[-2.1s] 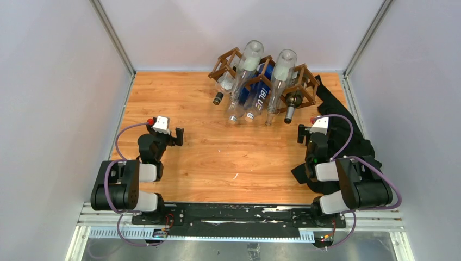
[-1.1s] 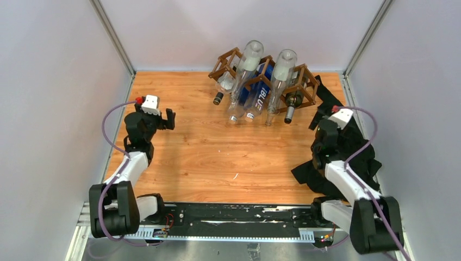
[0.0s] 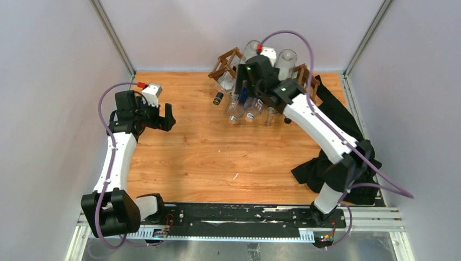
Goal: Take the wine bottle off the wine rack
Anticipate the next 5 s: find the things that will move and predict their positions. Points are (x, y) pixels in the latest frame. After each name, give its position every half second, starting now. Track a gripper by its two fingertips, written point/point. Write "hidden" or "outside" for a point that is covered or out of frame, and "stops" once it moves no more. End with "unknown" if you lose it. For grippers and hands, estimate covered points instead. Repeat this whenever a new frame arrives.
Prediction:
clear glass bottle: (246, 72) (246, 72) (246, 72) (245, 71) (243, 74) (237, 76) (227, 81) (198, 109) (185, 129) (178, 137) (166, 143)
robot's left gripper: (157, 115)/(175, 120) (156, 117)/(175, 123) (158, 118)/(177, 125) (159, 119)/(177, 126) (160, 119)/(178, 127) (161, 119)/(179, 127) (162, 113)/(179, 128) (163, 116)/(176, 137) (178, 130)/(182, 153) (182, 138)/(182, 159) (183, 141)/(183, 156)
robot's right gripper: (240, 86)/(263, 88) (229, 94)/(249, 96) (231, 90)/(249, 93) (235, 90)/(244, 92) (236, 97)/(245, 99) (234, 96)/(242, 98) (225, 109)/(233, 110) (204, 137)/(212, 135) (196, 153)/(204, 151) (188, 164)/(195, 161) (180, 167)/(187, 164)

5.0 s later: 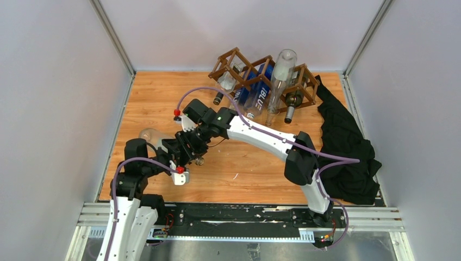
clear glass bottle: (166, 143) (172, 146) (175, 145) (177, 139) (180, 122) (183, 100) (188, 88) (194, 80) (197, 76) stops
robot's left gripper: (183, 141)/(183, 156) (184, 142)/(186, 158) (183, 137)/(188, 153) (179, 121)/(190, 134) (177, 103)/(189, 112) (180, 77)/(192, 84) (183, 72)/(195, 76) (189, 62)/(201, 66) (192, 60)/(205, 67) (176, 50)/(193, 61) (140, 76)/(162, 82)
robot's right gripper: (180, 167)/(187, 164) (181, 159)/(190, 154) (186, 145)/(198, 139) (207, 123)/(223, 118) (212, 125)/(230, 119) (226, 111)/(245, 108) (242, 98)/(262, 99) (257, 98)/(276, 101) (264, 99)/(283, 103) (265, 99)/(285, 104) (267, 96)/(284, 102)

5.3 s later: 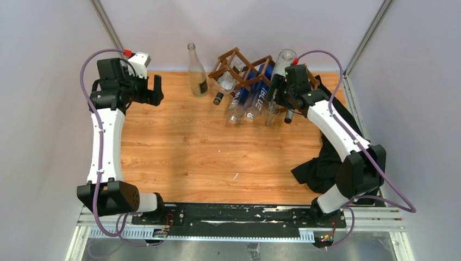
clear glass bottle: (281, 78) (281, 78) (279, 79) (277, 83) (269, 87) (239, 105) (203, 130) (184, 141) stops
robot's left gripper: (142, 89)/(163, 95) (144, 95)/(165, 101) (155, 107)/(173, 114) (165, 106)/(180, 121) (170, 104)/(183, 124) (183, 105)/(190, 131) (195, 123)/(196, 149) (197, 131)/(196, 156) (195, 139)/(194, 157) (195, 147)/(195, 165) (194, 138)/(197, 156)
robot's right gripper: (266, 97)/(281, 102) (269, 98)/(277, 101) (271, 99)/(279, 103) (273, 104)/(280, 108) (274, 104)/(280, 108) (247, 122)/(254, 124) (214, 147)/(221, 146) (195, 159)/(202, 157) (192, 160)/(199, 158) (195, 147)/(203, 144) (211, 133)/(223, 129)

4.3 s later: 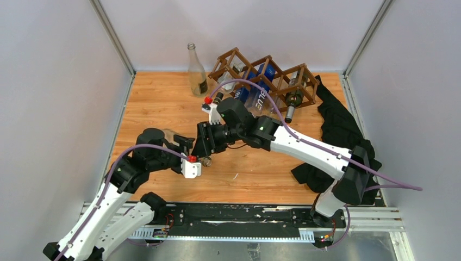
clear glass bottle: (180, 143) (182, 142) (181, 136) (171, 106) (165, 96) (172, 85) (175, 80) stops
robot's left gripper: (195, 140)/(194, 158) (194, 144)/(195, 162) (189, 123)/(197, 138) (172, 86)/(185, 95) (160, 79)/(174, 83) (166, 69)/(179, 71) (167, 65)/(180, 68) (166, 60)/(183, 64) (153, 62)/(173, 68) (148, 100)/(168, 106) (151, 108)/(171, 114)
robot's right gripper: (191, 156)/(200, 154) (198, 144)/(206, 141) (229, 120)/(245, 116) (245, 108)/(264, 108) (249, 104)/(268, 105) (252, 101)/(271, 104) (252, 100)/(271, 103) (250, 102)/(269, 105) (230, 100)/(249, 103) (213, 98)/(233, 102) (209, 96)/(227, 100)

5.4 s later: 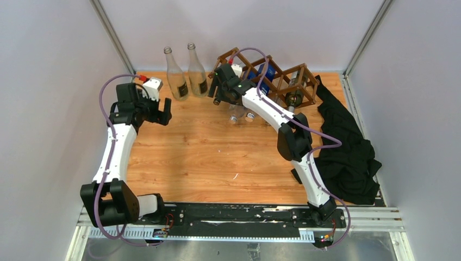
square bottle with black cap: (228, 81) (228, 82) (231, 84) (232, 92) (233, 106) (237, 114) (235, 122) (218, 132) (205, 143) (198, 148) (192, 152)
dark green wine bottle: (294, 95) (296, 90) (300, 86) stops
robot's left gripper: (152, 109)/(171, 115) (153, 111)/(172, 118) (153, 113)/(173, 120) (156, 114)/(174, 122) (157, 114)/(175, 122) (158, 113)/(176, 122) (174, 118)/(187, 135) (191, 125)/(194, 151) (206, 137)/(203, 162) (204, 143)/(201, 162) (203, 144)/(203, 162)
robot's right gripper: (212, 95)/(227, 99) (220, 97)/(226, 100) (226, 102)/(232, 104) (226, 114)/(232, 116) (228, 131)/(234, 132) (232, 138)/(238, 139) (234, 147)/(239, 148) (223, 154)/(229, 154) (214, 173)/(221, 170) (207, 172)/(214, 170) (208, 153)/(224, 146)

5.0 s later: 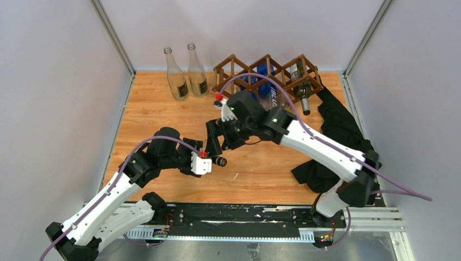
square bottle with black cap: (192, 152) (197, 145) (207, 139) (211, 133) (212, 131) (215, 134) (215, 134) (206, 128) (187, 114) (177, 103) (177, 96)
robot's left gripper: (203, 145)/(202, 163) (207, 138)/(214, 155) (210, 128)/(219, 141) (212, 123)/(222, 134) (211, 121)/(221, 131) (204, 107)/(220, 119) (207, 108)/(213, 112) (200, 106)/(205, 108) (179, 84)/(185, 86) (171, 78)/(177, 80) (171, 74)/(177, 76)
robot's right gripper: (205, 155)/(222, 149) (222, 145)/(238, 136) (225, 158)/(238, 145) (206, 155)/(224, 140) (204, 144)/(218, 135) (212, 152)/(226, 141) (212, 153)/(226, 142) (208, 154)/(227, 140) (228, 160)/(248, 148) (259, 163)/(280, 154) (265, 140)/(288, 140)

